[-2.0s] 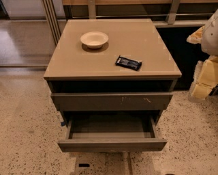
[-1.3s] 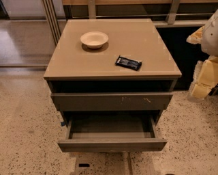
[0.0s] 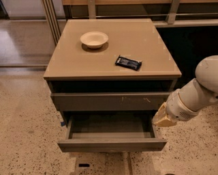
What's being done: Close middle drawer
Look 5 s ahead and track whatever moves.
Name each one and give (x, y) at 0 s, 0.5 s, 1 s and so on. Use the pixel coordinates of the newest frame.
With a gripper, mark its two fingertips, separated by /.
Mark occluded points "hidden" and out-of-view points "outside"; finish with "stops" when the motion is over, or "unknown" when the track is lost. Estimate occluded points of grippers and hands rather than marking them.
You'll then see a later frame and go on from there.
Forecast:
grey middle drawer: (112, 133) (112, 133) (112, 133) (112, 133) (112, 133) (112, 133) (112, 133) (112, 133) (112, 133) (112, 126) (112, 122)
robot gripper: (153, 121)/(154, 124) (151, 127)/(153, 131) (143, 142)/(144, 145) (135, 151)/(136, 154) (135, 152)/(136, 154) (132, 150)/(133, 153) (131, 150)/(131, 152) (131, 148)/(131, 150) (131, 146)/(131, 148) (129, 137)/(130, 139) (129, 131)/(129, 133)

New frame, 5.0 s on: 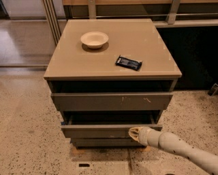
grey middle drawer: (112, 122) (112, 118) stops
robot gripper: (129, 131)/(129, 133) (128, 126)/(128, 128) (127, 125)/(127, 127) (127, 127)/(127, 129) (127, 133)/(127, 135) (127, 139)/(128, 141) (128, 140)/(128, 143) (128, 139)/(128, 145) (127, 134)/(128, 150) (130, 123)/(135, 160) (135, 123)/(139, 160)

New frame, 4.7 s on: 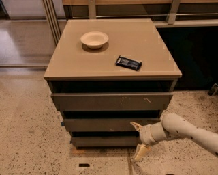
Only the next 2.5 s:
robot gripper: (130, 123)/(135, 160) (138, 122)/(141, 160) (152, 125)/(153, 152) (163, 131)/(163, 141) (165, 133)/(165, 136) (167, 131)/(167, 134)

